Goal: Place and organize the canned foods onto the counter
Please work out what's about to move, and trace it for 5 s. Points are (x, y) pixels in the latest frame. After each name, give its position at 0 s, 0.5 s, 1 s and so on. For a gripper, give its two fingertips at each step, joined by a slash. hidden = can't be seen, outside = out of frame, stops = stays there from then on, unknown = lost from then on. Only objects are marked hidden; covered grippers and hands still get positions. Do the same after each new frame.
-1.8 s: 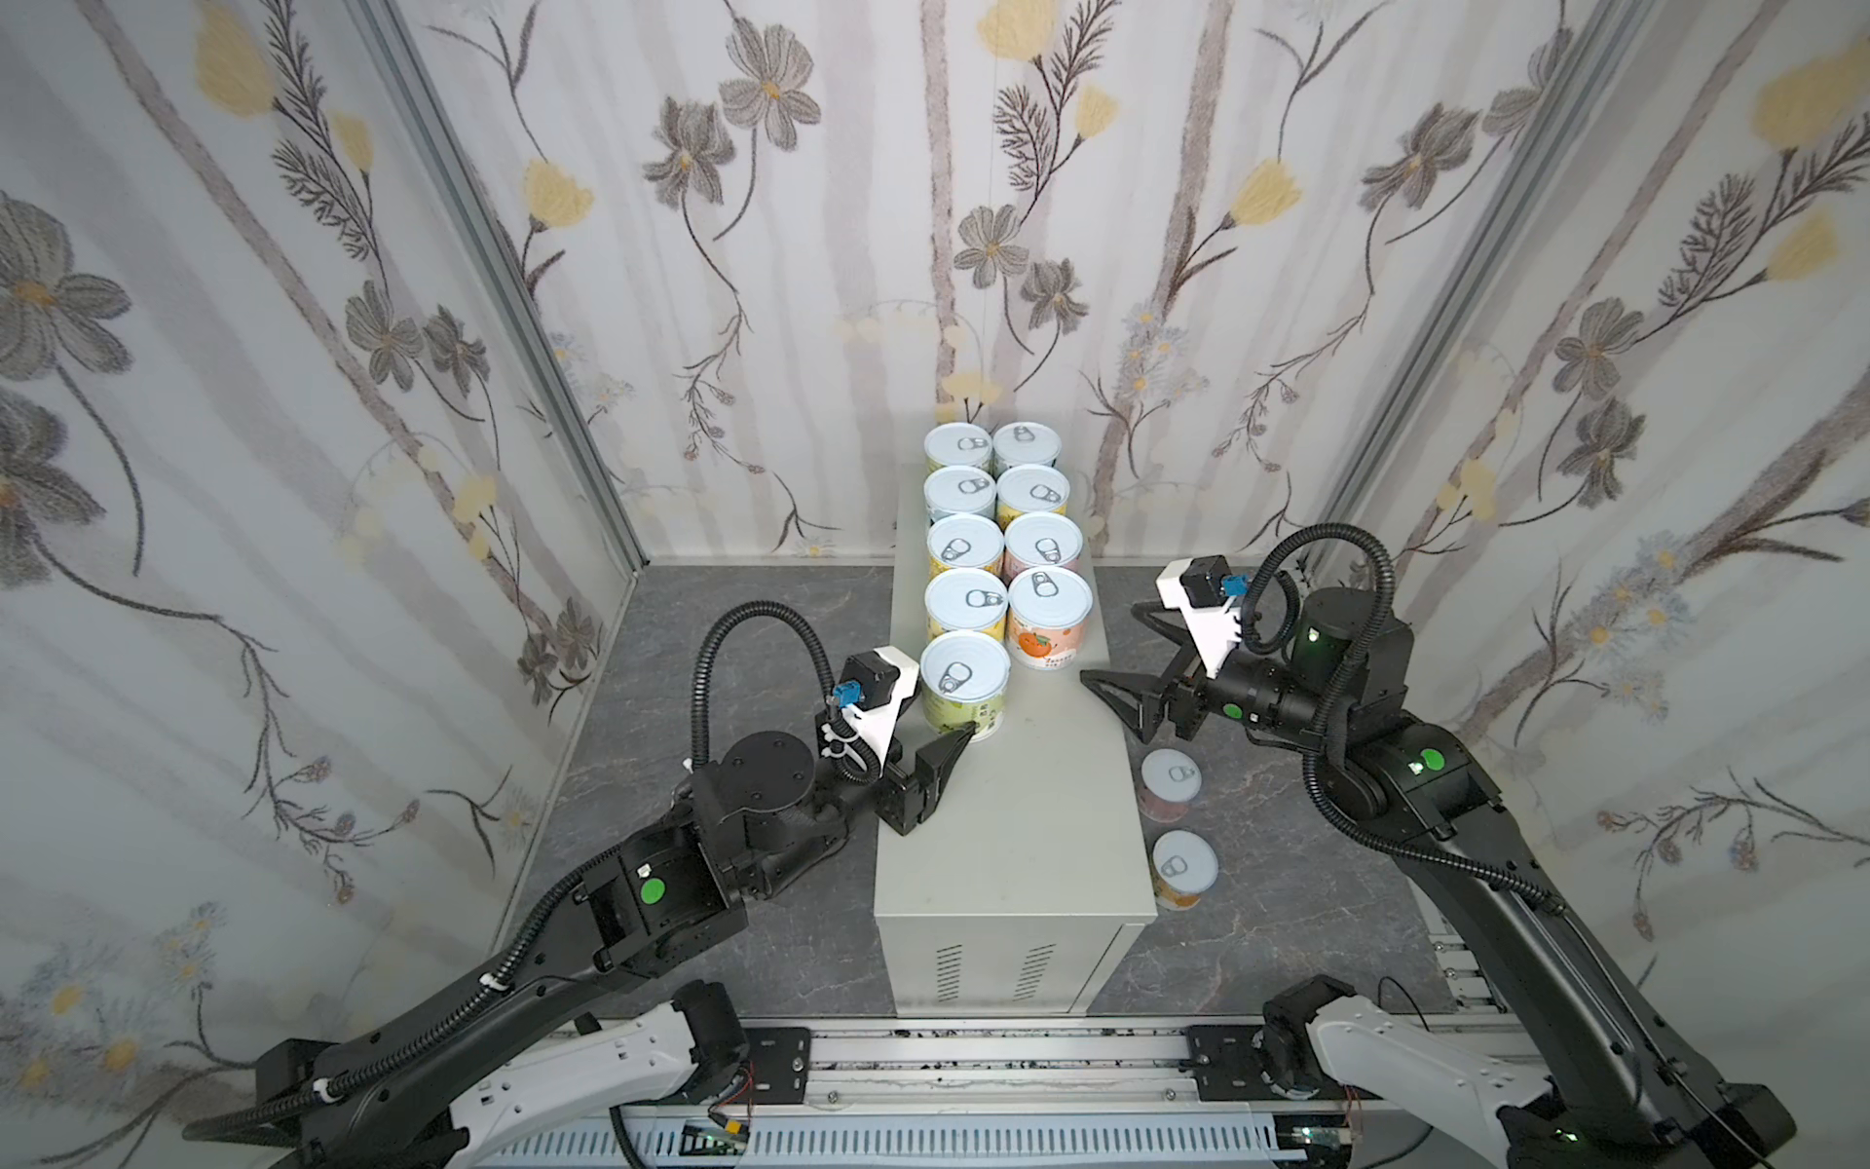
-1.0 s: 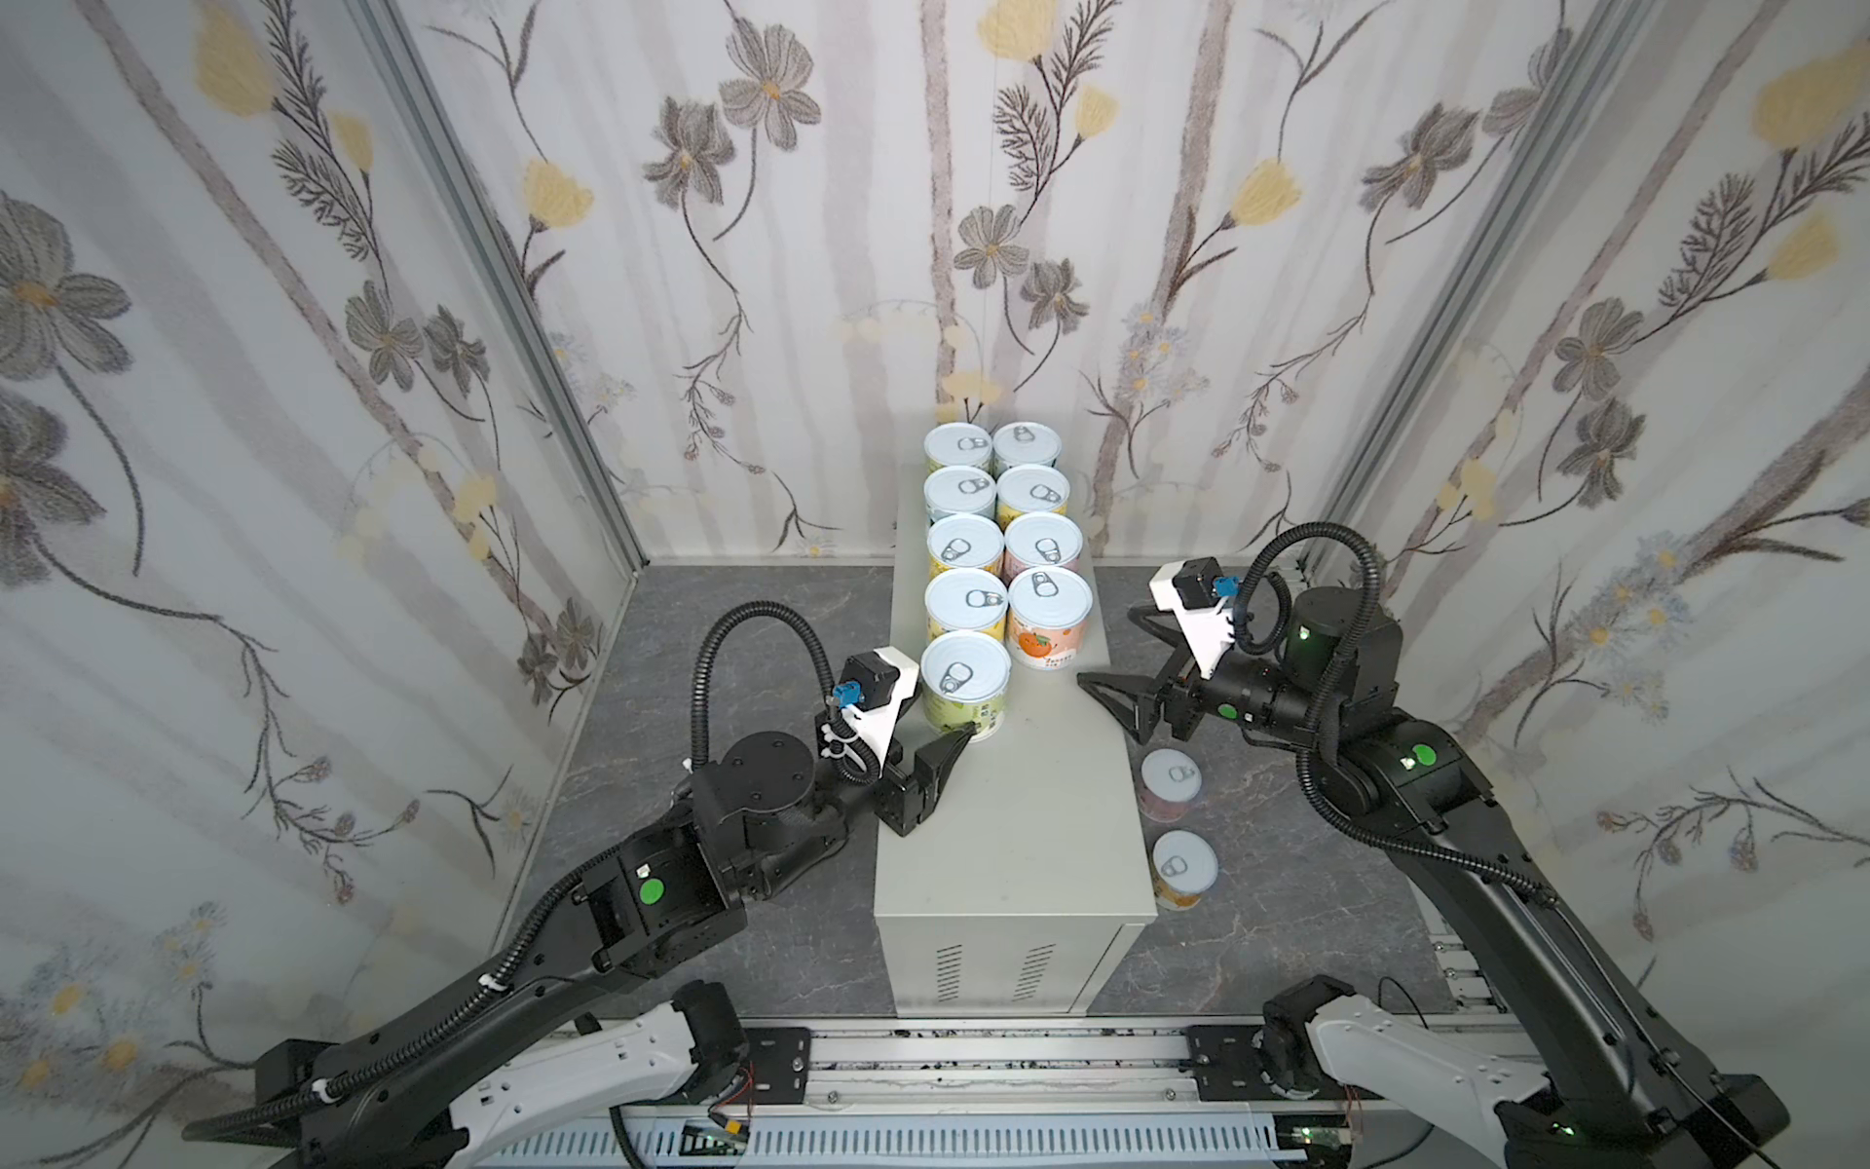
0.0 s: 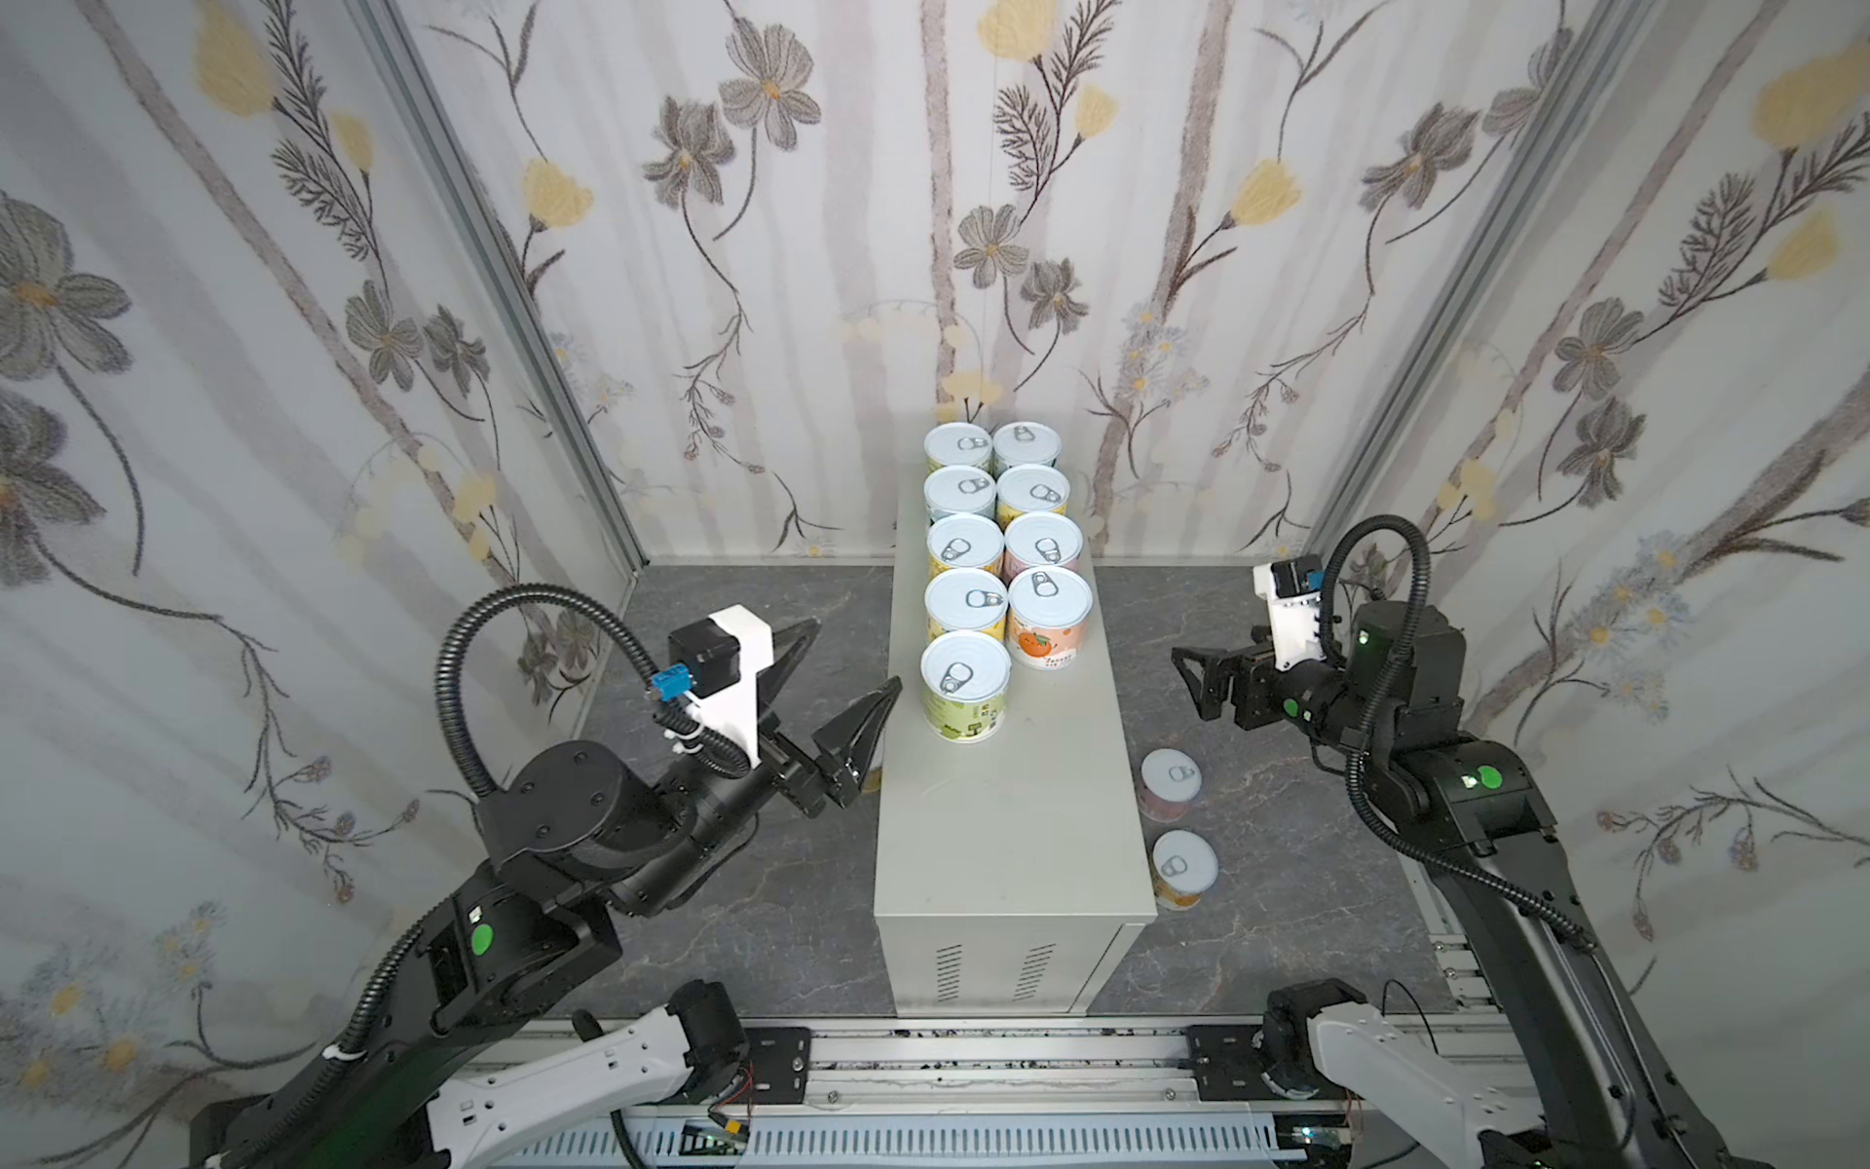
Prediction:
pink can: (1166, 786) (1166, 786) (1166, 786) (1166, 786) (1174, 769) (1215, 681) (1183, 690) (1120, 693) (1092, 700) stops
robot's left gripper: (824, 630)/(900, 682) (755, 578)/(865, 649) (746, 572)/(862, 634) (764, 580)/(877, 640) (776, 587)/(886, 648) (766, 581)/(877, 643) (757, 571)/(870, 638) (767, 576)/(876, 646) stops
robot's right gripper: (1174, 654)/(1250, 634) (1154, 784)/(1225, 796) (1135, 772)/(1202, 783) (1135, 781)/(1193, 784) (1147, 777)/(1200, 781) (1193, 668)/(1253, 673) (1155, 693)/(1214, 676) (1086, 704)/(1142, 670) (1046, 708)/(1098, 667) (1046, 730)/(1103, 682) (1057, 758)/(1124, 695)

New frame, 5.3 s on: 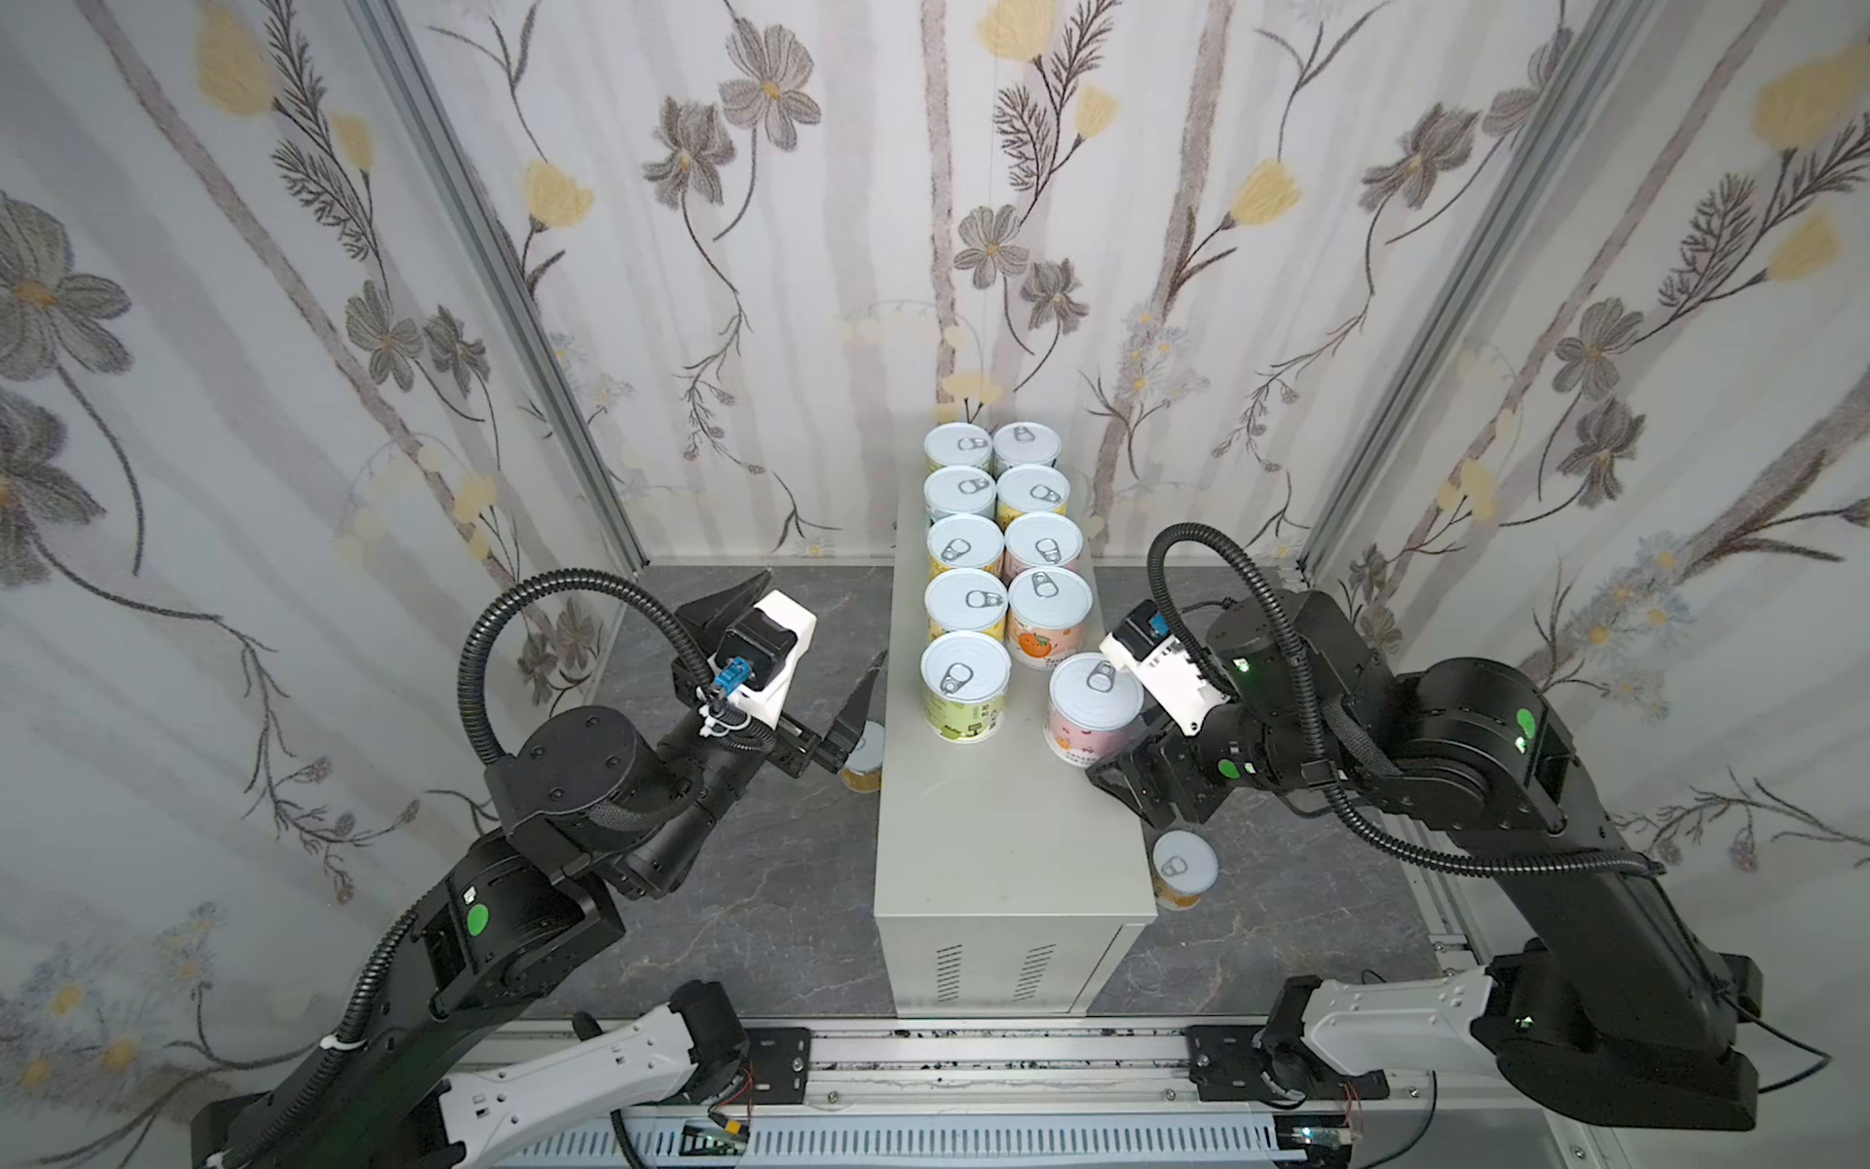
pink can: (1093, 707) (1091, 698) (1083, 689) (1070, 684) stops
robot's left gripper: (776, 582)/(883, 655) (761, 586)/(870, 659) (762, 598)/(870, 669) (753, 601)/(861, 672) (748, 607)/(857, 676) (746, 613)/(854, 682) (748, 614)/(856, 683) (758, 617)/(863, 686) (864, 656)/(923, 726) (925, 700)/(960, 755) (925, 697)/(962, 753)
robot's right gripper: (1091, 773)/(1146, 721) (1092, 755)/(1136, 718) (1084, 738)/(1127, 703) (1073, 737)/(1114, 702) (1068, 736)/(1107, 701) (1063, 734)/(1101, 700) (1060, 734)/(1098, 700) (1053, 736)/(1093, 699) (1065, 741)/(1118, 694) stops

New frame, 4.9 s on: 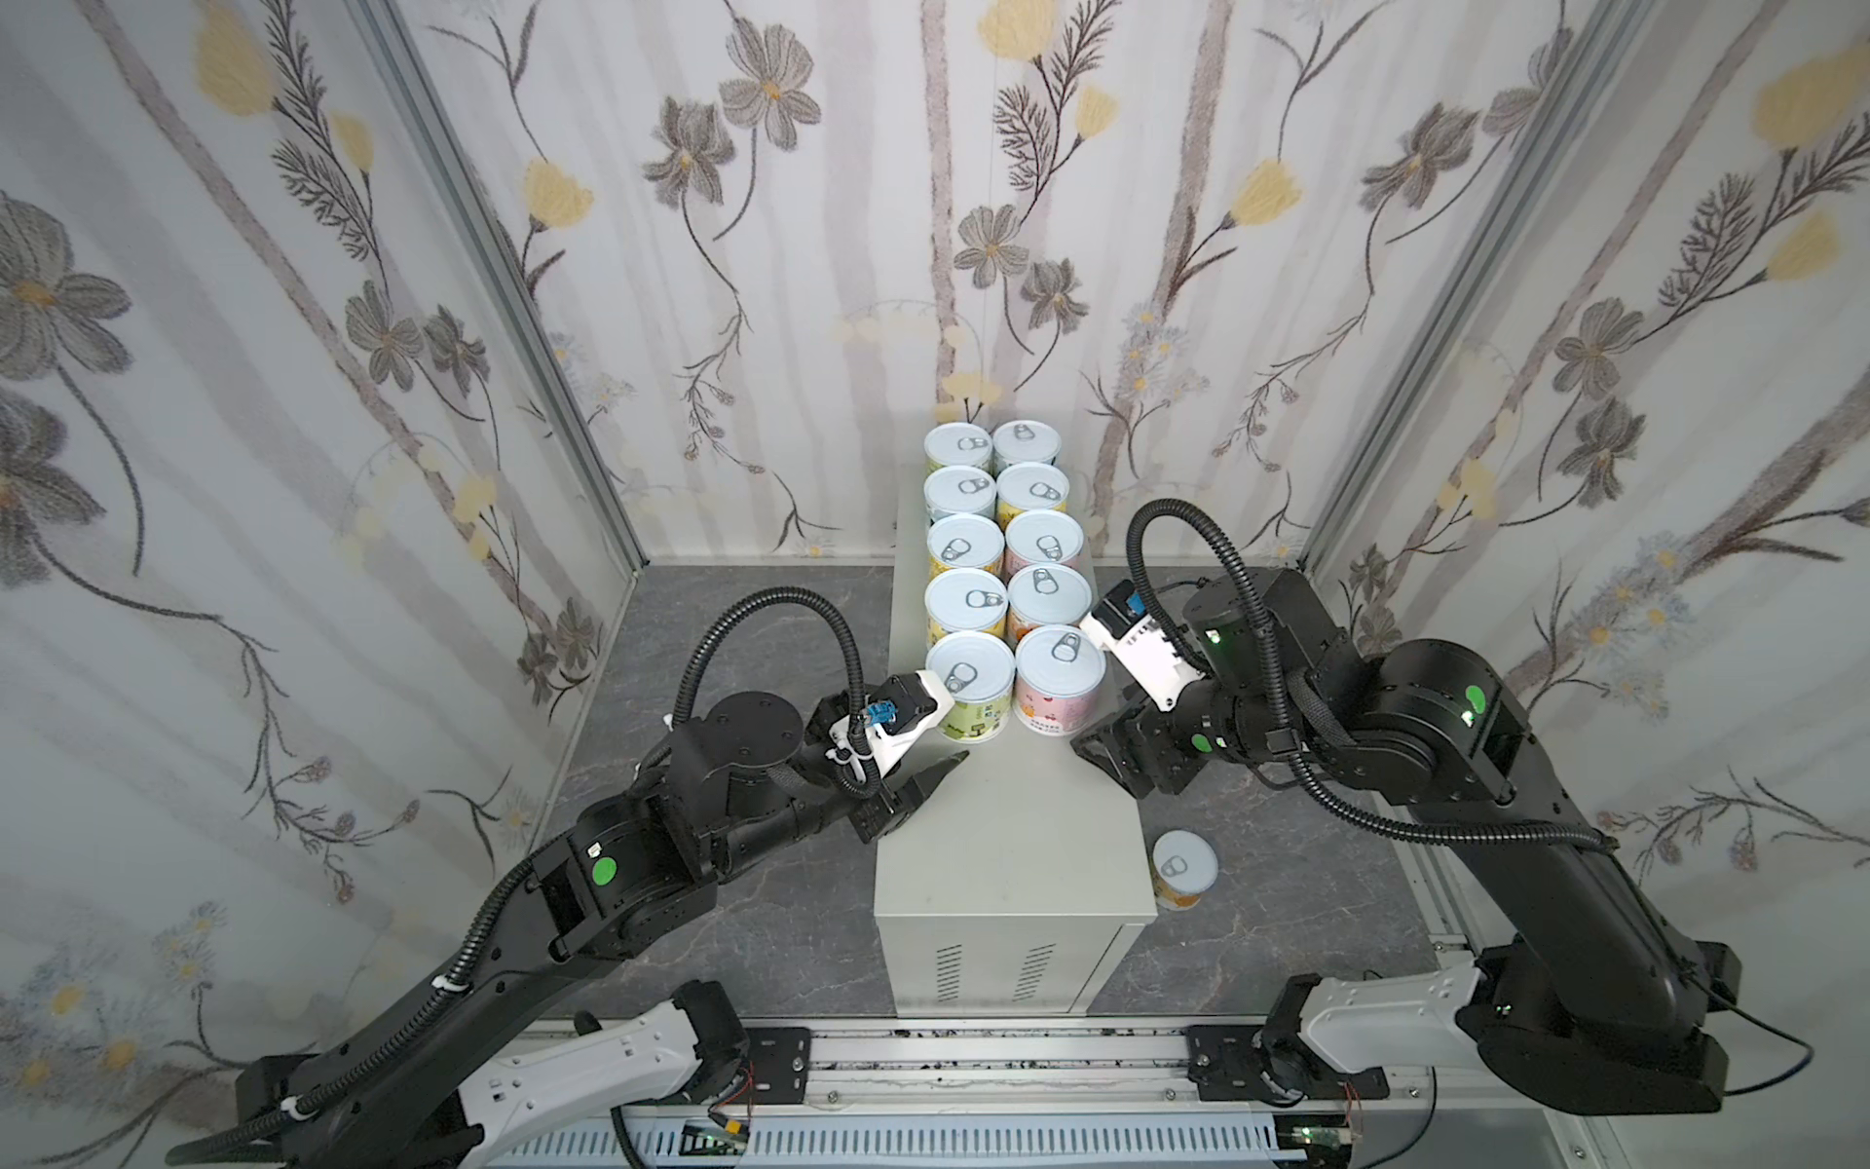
yellow-orange can: hidden (862, 757) (862, 757) (862, 757) (862, 757) (862, 757) hidden hidden hidden hidden (812, 760)
robot's left gripper: (928, 698)/(964, 754) (815, 647)/(900, 724) (753, 706)/(848, 730) (775, 743)/(850, 744) (816, 764)/(884, 769) (826, 760)/(893, 765) (826, 753)/(880, 755) (815, 754)/(865, 756) (735, 672)/(799, 671) (742, 728)/(806, 750) (790, 745)/(844, 781)
robot's right gripper: (1076, 745)/(1127, 697) (1093, 739)/(1151, 688) (1163, 657)/(1252, 618) (1170, 630)/(1255, 598) (1161, 624)/(1242, 597) (1150, 625)/(1227, 598) (1147, 645)/(1222, 618) (1151, 649)/(1226, 621) (1153, 646)/(1226, 613) (1102, 681)/(1163, 624) (1096, 683)/(1158, 621)

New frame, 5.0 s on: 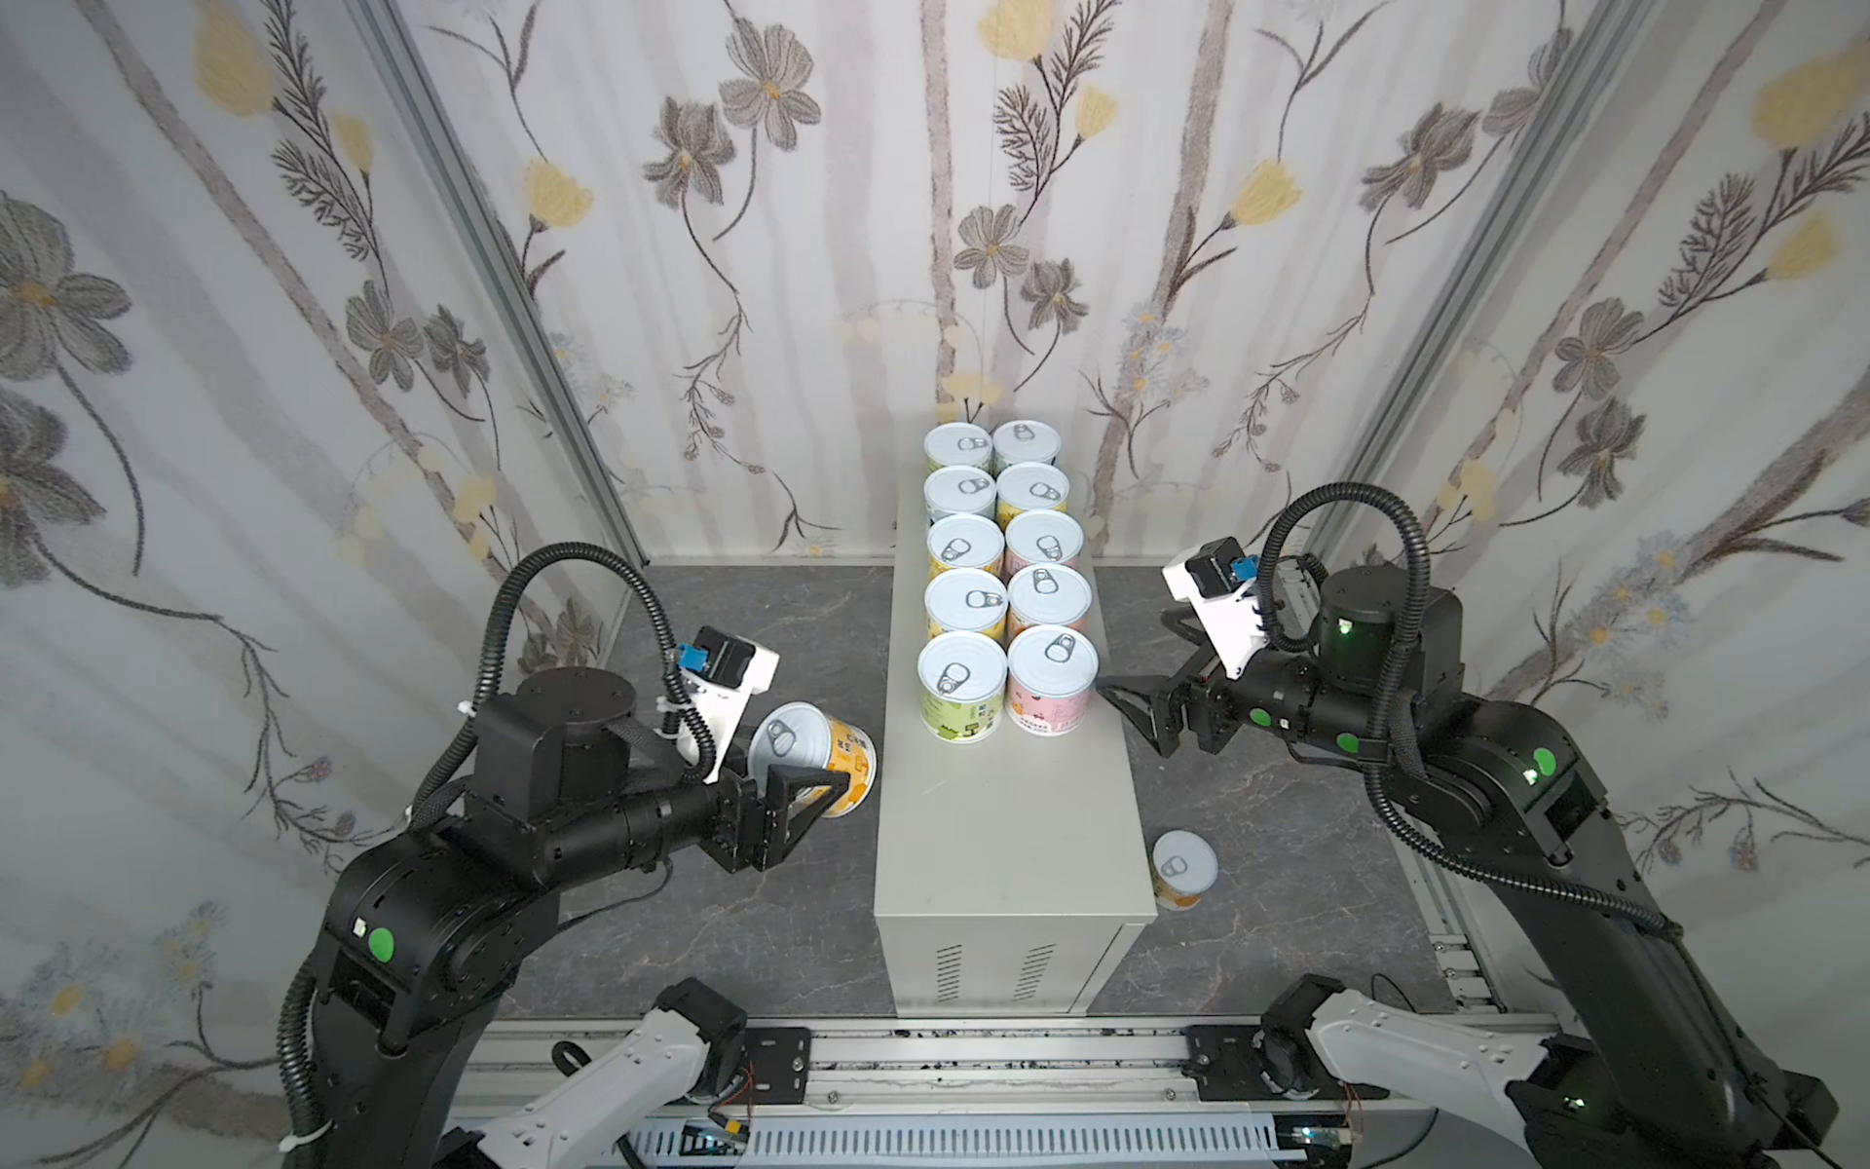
yellow-orange can: (812, 760) (882, 755) (934, 758) (952, 760) (951, 762) (950, 763) (952, 758) (957, 755) stops
robot's left gripper: (795, 744)/(849, 781) (866, 736)/(917, 781) (919, 732)/(970, 785) (936, 737)/(992, 798) (903, 745)/(968, 824) (891, 765)/(940, 824) (906, 759)/(948, 806) (913, 756)/(952, 802) stops
robot's right gripper: (1097, 684)/(1160, 622) (1107, 692)/(1172, 630) (1118, 703)/(1185, 641) (1116, 705)/(1183, 641) (1118, 708)/(1185, 643) (1111, 718)/(1169, 650) stops

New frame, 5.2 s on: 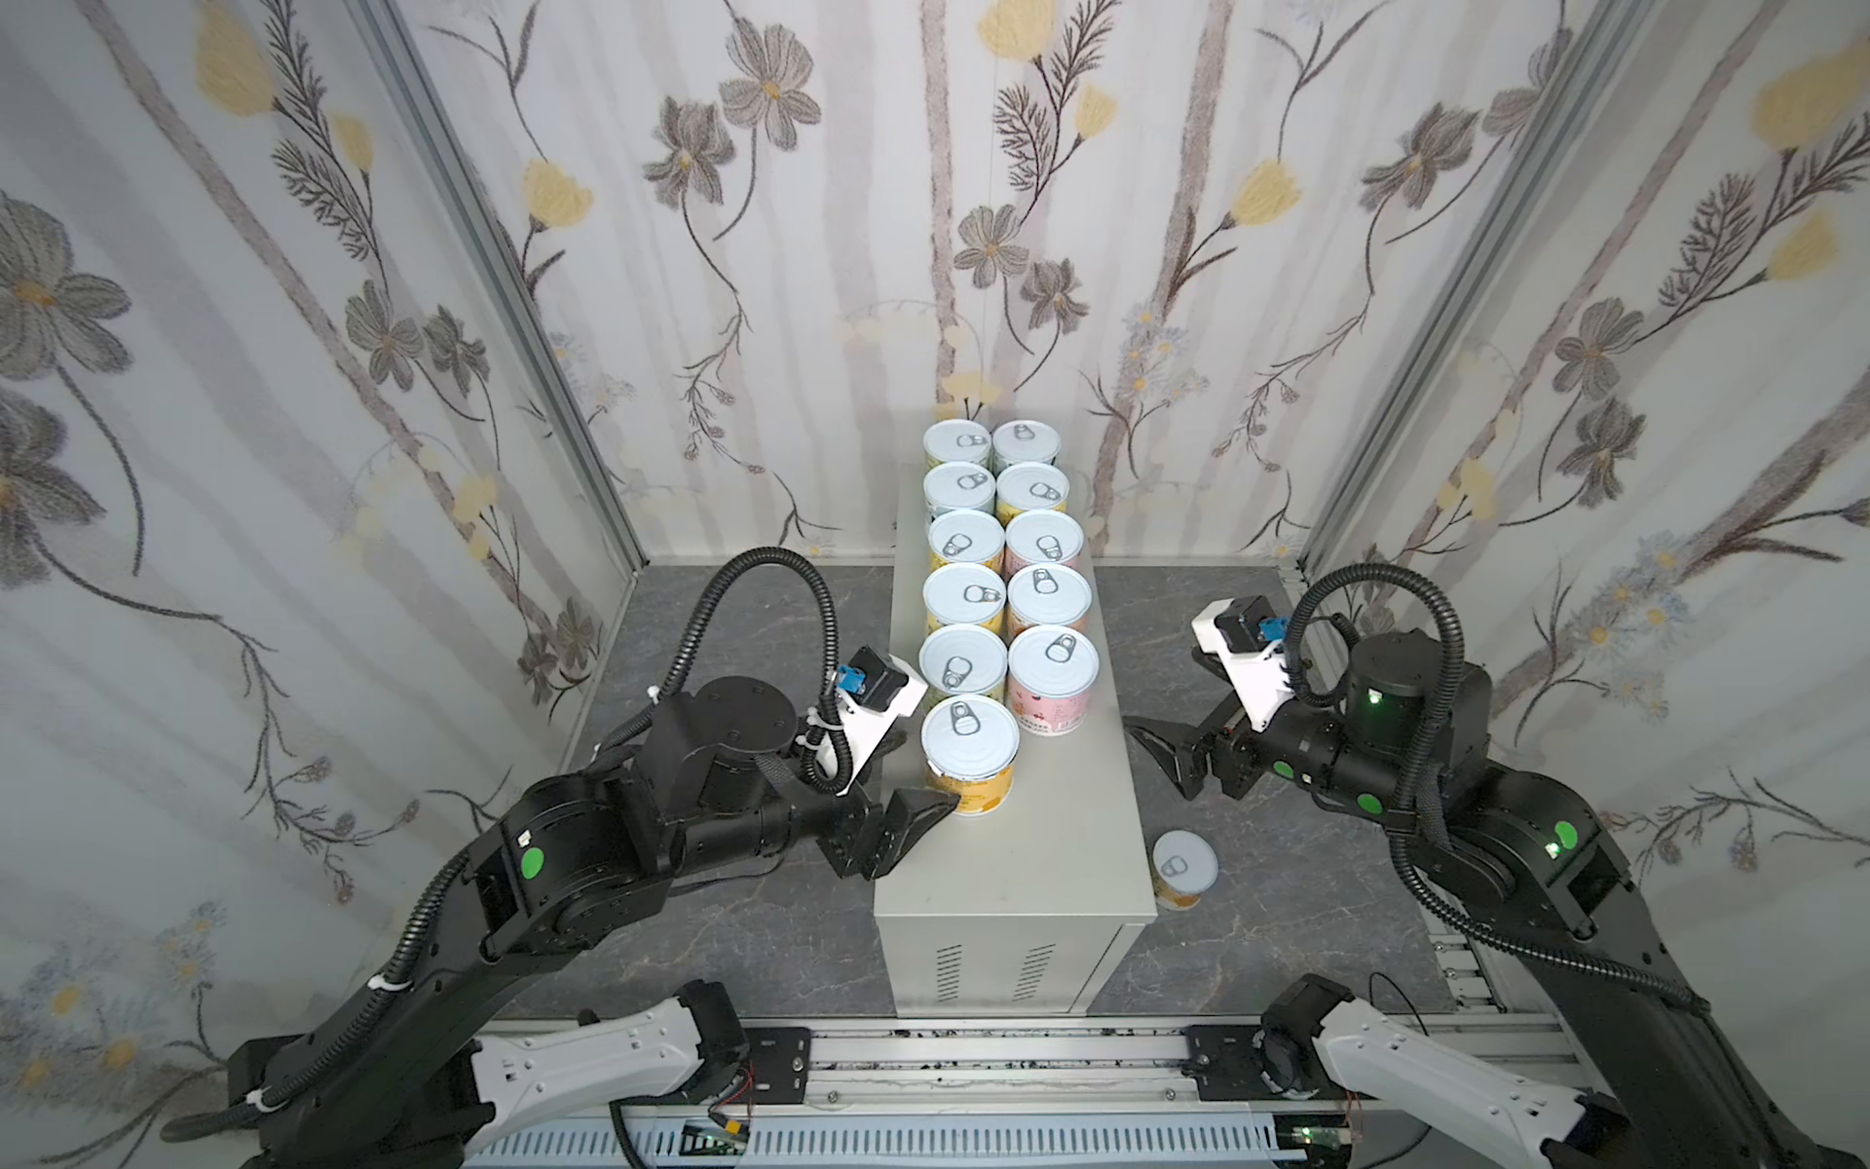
yellow-orange can: (1180, 871) (1180, 871) (1180, 871) (1180, 871) hidden hidden hidden hidden hidden (1169, 815) (1166, 818)
robot's left gripper: (908, 744)/(956, 803) (775, 644)/(874, 697) (707, 596)/(827, 618) (677, 548)/(782, 544) (730, 559)/(815, 555) (753, 572)/(833, 572) (759, 575)/(838, 575) (770, 575)/(847, 576) stops
robot's right gripper: (1126, 720)/(1193, 655) (1198, 801)/(1276, 821) (1137, 852)/(1209, 875) (1132, 867)/(1209, 885) (1141, 869)/(1200, 885) (1139, 859)/(1195, 874) (1139, 873)/(1196, 887) (1141, 862)/(1201, 875) (1145, 856)/(1189, 864) (1143, 774)/(1220, 797) (1146, 810)/(1223, 827)

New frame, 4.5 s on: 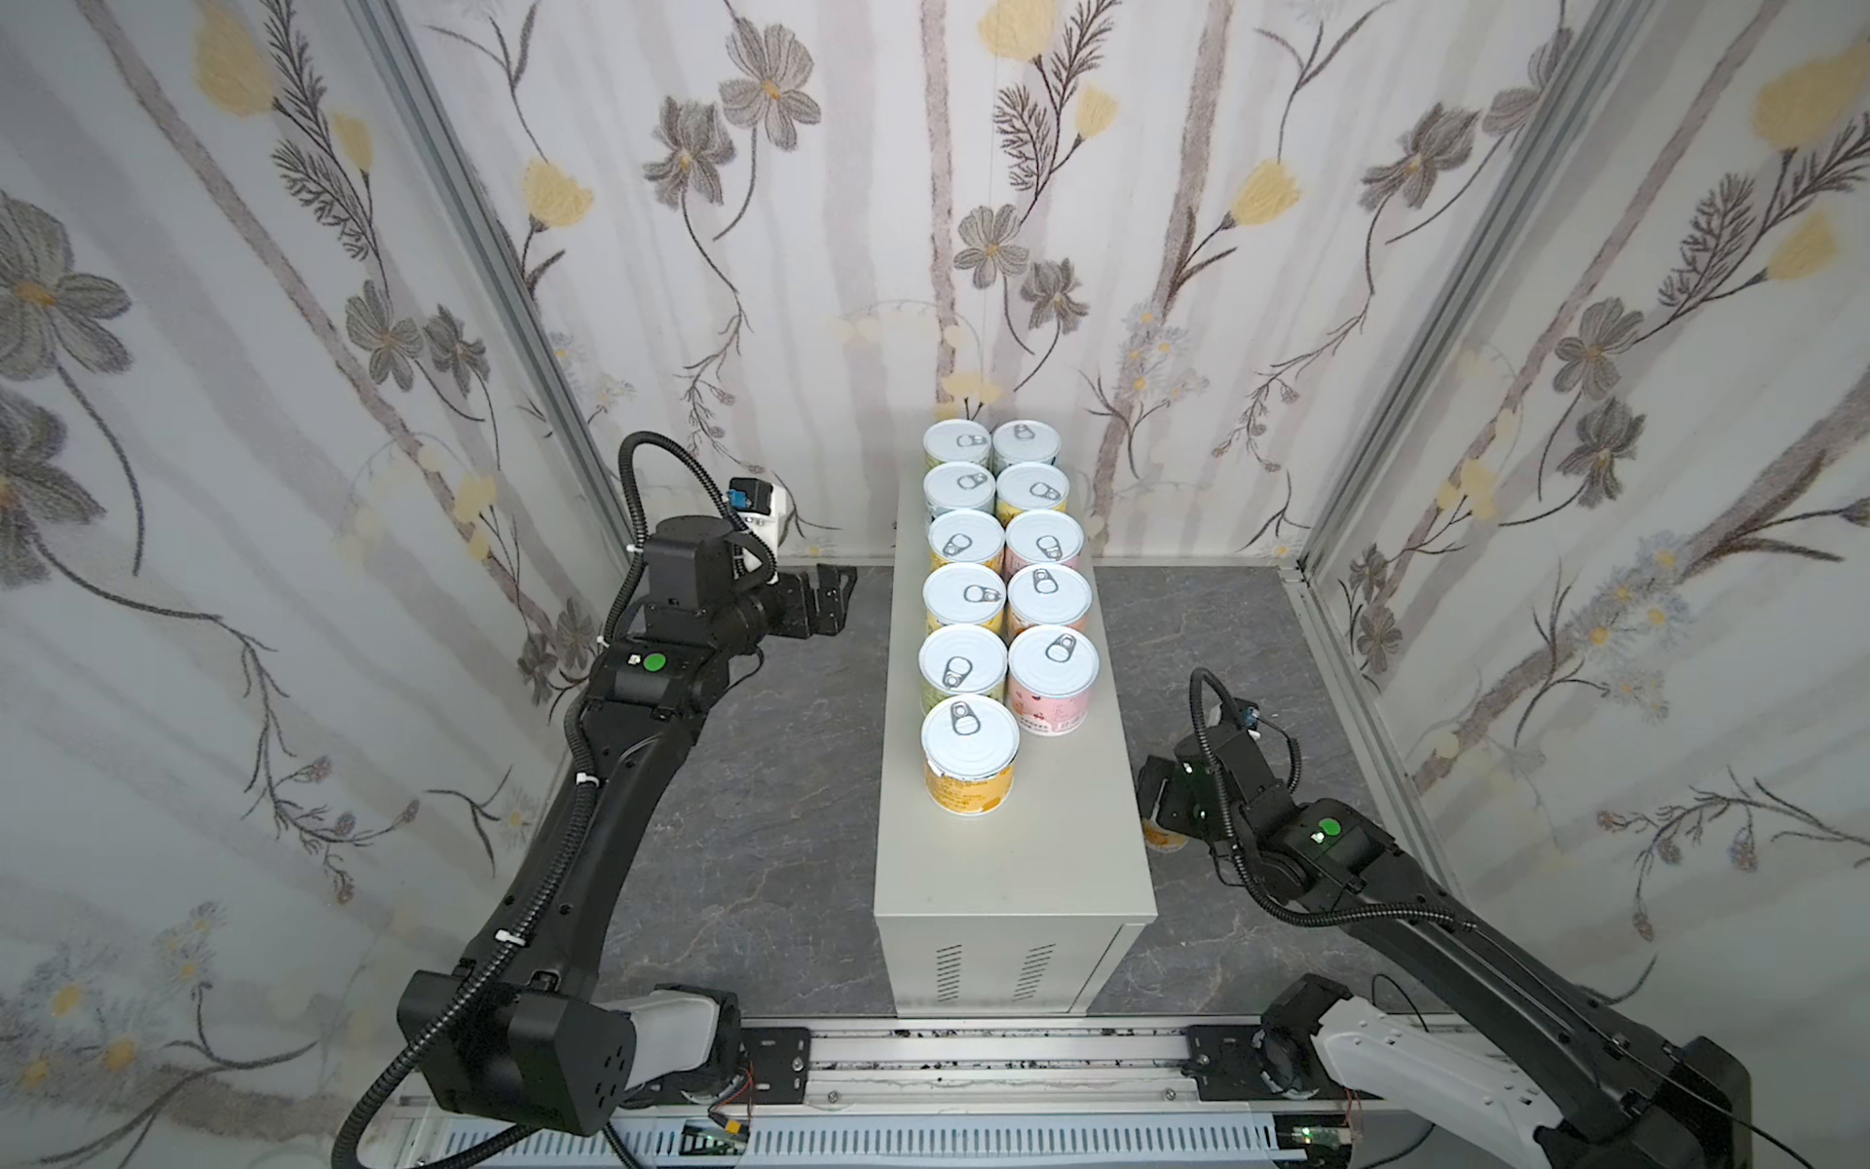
yellow-orange can: (1169, 815) (1166, 818) (1166, 818) (1189, 767) (1202, 725) (1177, 747) (1133, 768) (1113, 772) (1107, 772) stops
robot's left gripper: (776, 565)/(853, 572) (777, 568)/(854, 578) (777, 576)/(852, 585) (775, 575)/(851, 585) (772, 565)/(850, 582) (783, 564)/(860, 584) (788, 565)/(864, 587) (786, 572)/(863, 594) (785, 587)/(862, 610) stops
robot's right gripper: (1143, 774)/(1220, 797) (1146, 810)/(1223, 827) (1137, 807)/(1200, 816) (1144, 791)/(1199, 799) (1213, 675)/(1277, 686) (1154, 744)/(1214, 727) (1094, 778)/(1152, 743) (1065, 777)/(1124, 737) (1043, 800)/(1110, 749) (1076, 821)/(1147, 762) (1095, 831)/(1145, 785)

